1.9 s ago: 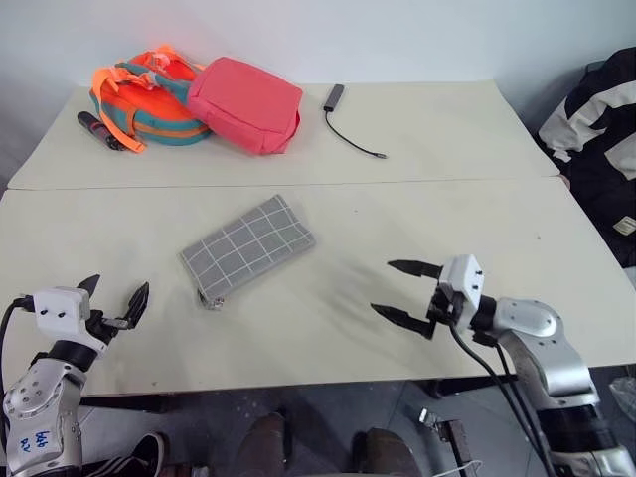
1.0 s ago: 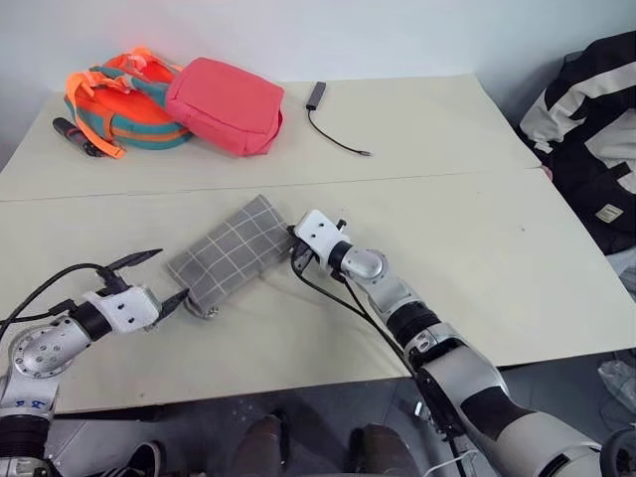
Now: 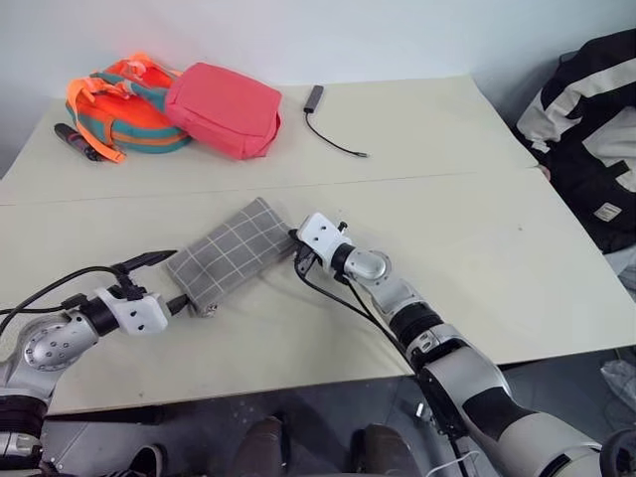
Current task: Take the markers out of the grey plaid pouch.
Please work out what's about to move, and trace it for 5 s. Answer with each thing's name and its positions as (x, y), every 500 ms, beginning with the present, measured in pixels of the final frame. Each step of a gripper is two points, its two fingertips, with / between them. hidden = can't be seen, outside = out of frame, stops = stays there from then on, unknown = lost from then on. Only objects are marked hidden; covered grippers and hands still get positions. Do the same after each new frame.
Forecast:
grey plaid pouch: (231, 256) (232, 249) (248, 243) (285, 244) (296, 245) (299, 245) (302, 245) stops
left gripper: (178, 250)/(197, 294) (191, 265)/(192, 279) (210, 267)/(208, 273) (239, 265)/(237, 271) (246, 262)/(247, 277) (246, 260)/(251, 283) (241, 254)/(247, 284) (241, 255)/(248, 282) (242, 259)/(250, 278) (237, 265)/(246, 284) (245, 271)/(249, 280)
right gripper: (288, 233)/(293, 251) (289, 233)/(295, 252) (296, 236)/(287, 260) (309, 220)/(300, 260) (314, 224)/(312, 257) (317, 235)/(321, 253) (320, 241)/(328, 251) stops

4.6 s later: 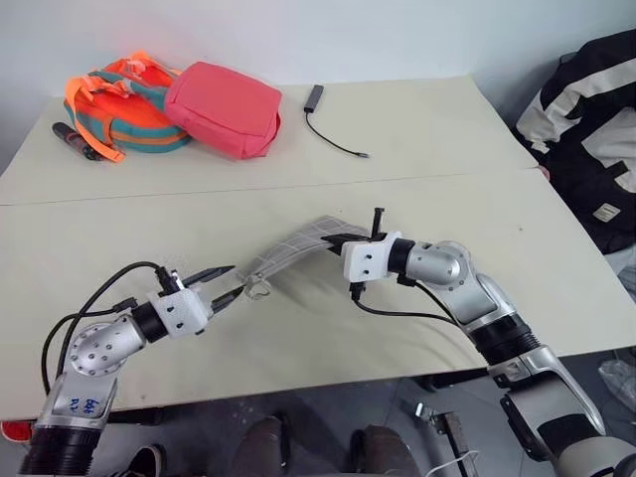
grey plaid pouch: (303, 245) (305, 243) (303, 244) (303, 245) (304, 245) (305, 245) (306, 245) (318, 246) (329, 246) (330, 246) (324, 255)
left gripper: (236, 266)/(245, 285) (247, 272)/(249, 278) (237, 256)/(246, 285) (241, 260)/(249, 293) (245, 265)/(249, 285) (252, 269)/(252, 276) (260, 269)/(259, 276) (272, 269)/(271, 276) (283, 265)/(281, 272) (285, 264)/(283, 272) (280, 273)/(277, 281)
right gripper: (320, 237)/(327, 248) (323, 236)/(329, 246) (321, 236)/(328, 246) (321, 238)/(328, 249) (321, 238)/(328, 249) (331, 236)/(332, 251) (346, 231)/(340, 253) (328, 268)/(319, 288) (292, 286)/(280, 301) (288, 289)/(285, 295) (316, 303)/(312, 309)

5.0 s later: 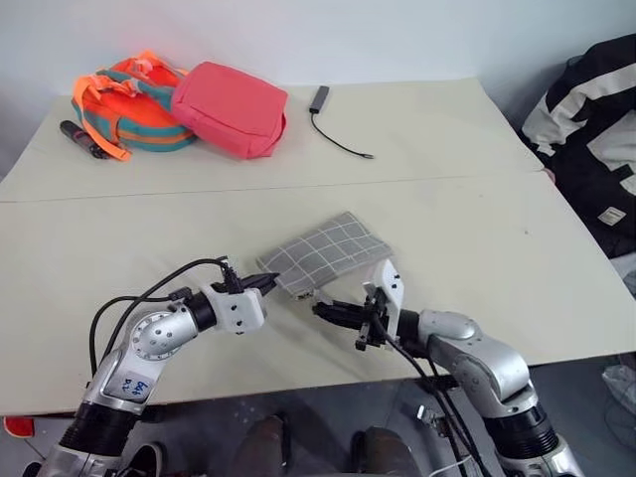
grey plaid pouch: (324, 255) (315, 265) (311, 267) (311, 256) (318, 246) (321, 248) (331, 252) (334, 254) (351, 250) (362, 270) (363, 278)
left gripper: (280, 273)/(277, 281) (265, 285)/(261, 293) (256, 284)/(252, 293) (254, 271)/(252, 279) (262, 259)/(262, 266) (271, 257)/(270, 265) (278, 259)/(277, 266) (281, 259)/(280, 266) (300, 264)/(302, 272) (311, 282)/(313, 288) (311, 287)/(313, 292)
right gripper: (316, 303)/(312, 309) (352, 287)/(348, 292) (378, 280)/(374, 285) (411, 238)/(402, 254) (356, 240)/(352, 248) (310, 255)/(309, 259) (311, 251)/(309, 261) (312, 253)/(311, 262) (327, 248)/(324, 257) (339, 263)/(338, 275) (333, 274)/(336, 284)

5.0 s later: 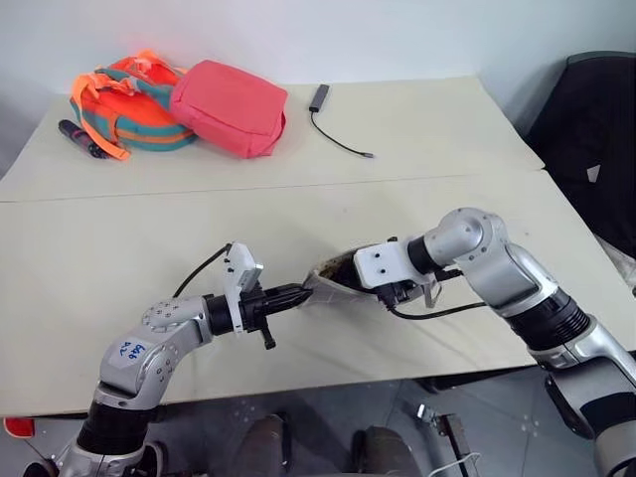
grey plaid pouch: (363, 278) (358, 272) (359, 275) (355, 263) (351, 254) (346, 252) (348, 252) (352, 251) (354, 251) (354, 251) (359, 253)
green highlighter: hidden hidden hidden (352, 261) (354, 239) (387, 207) (437, 219) (442, 249) stops
left gripper: (311, 287)/(313, 292) (313, 284)/(315, 289) (314, 288)/(316, 293) (309, 282)/(310, 287) (301, 275)/(302, 280) (289, 269)/(291, 274) (290, 270)/(292, 275) (294, 272)/(296, 277) (299, 268)/(301, 273) (300, 269)/(302, 274) (309, 271)/(311, 275)
right gripper: (333, 274)/(336, 284) (331, 269)/(335, 287) (333, 273)/(335, 284) (342, 255)/(341, 270) (351, 225)/(347, 250) (382, 198)/(377, 219) (430, 201)/(425, 220) (436, 198)/(425, 233) (353, 181)/(349, 208) (351, 234)/(348, 244) (340, 246)/(339, 258)

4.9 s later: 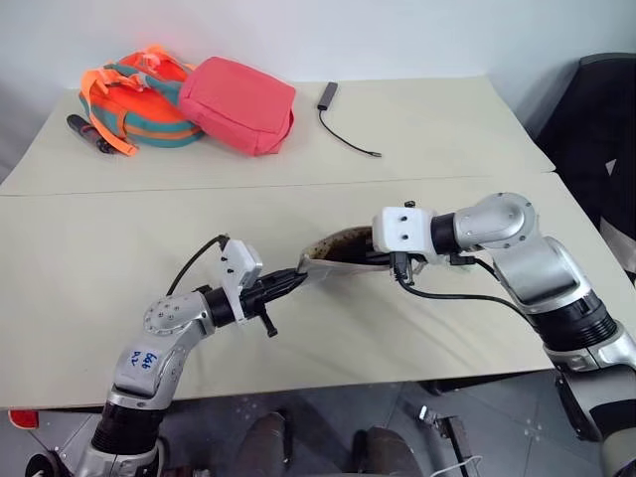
grey plaid pouch: (358, 254) (363, 246) (363, 260) (361, 265) (357, 264) (350, 257) (343, 250) (285, 198) (207, 210) (209, 228) (217, 229)
green highlighter: (445, 251) (444, 251) (444, 251) hidden hidden hidden (441, 250) (441, 250) hidden hidden (432, 247)
red and black marker: hidden hidden hidden hidden hidden hidden (353, 224) (353, 143) (388, 251) (381, 259) (379, 258)
left gripper: (306, 270)/(308, 275) (319, 271)/(321, 276) (322, 287)/(324, 293) (319, 290)/(321, 295) (317, 289)/(319, 294) (313, 282)/(315, 287) (307, 276)/(309, 281) (249, 231)/(251, 236) (164, 225)/(168, 233) (181, 262)/(185, 270) (186, 256)/(218, 290)
right gripper: (342, 246)/(340, 257) (335, 243)/(338, 259) (339, 252)/(342, 271) (333, 264)/(338, 279) (333, 260)/(337, 272) (339, 238)/(338, 250) (349, 214)/(344, 227) (352, 133)/(347, 152) (382, 245)/(382, 257) (381, 248)/(378, 271) (380, 220)/(377, 261)

